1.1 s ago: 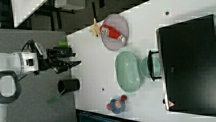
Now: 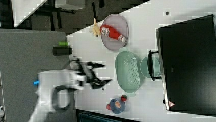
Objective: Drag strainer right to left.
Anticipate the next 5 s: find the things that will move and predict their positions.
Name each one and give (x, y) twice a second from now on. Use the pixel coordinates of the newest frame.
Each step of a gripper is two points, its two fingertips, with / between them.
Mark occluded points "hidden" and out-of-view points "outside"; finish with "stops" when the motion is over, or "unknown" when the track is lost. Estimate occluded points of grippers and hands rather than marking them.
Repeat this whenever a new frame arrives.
green oval strainer: (128, 72) (128, 72) (127, 71) (125, 71) (120, 71) (114, 71) (108, 72) (102, 72) (96, 72) (91, 73) (89, 73)
black two-finger gripper: (106, 65)/(112, 80) (124, 68)/(127, 82) (127, 67)/(129, 80) (124, 65)/(127, 77) (119, 65)/(121, 77) (114, 66)/(115, 78) (107, 66)/(107, 78) (101, 67)/(101, 78) (96, 67)/(96, 78) (92, 68)/(92, 78) (90, 70)/(91, 81)

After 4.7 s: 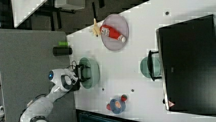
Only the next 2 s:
black two-finger gripper: (90, 68)/(91, 78) (90, 72)/(90, 82) (67, 60)/(72, 72) (75, 61)/(83, 78) (86, 65)/(97, 85)

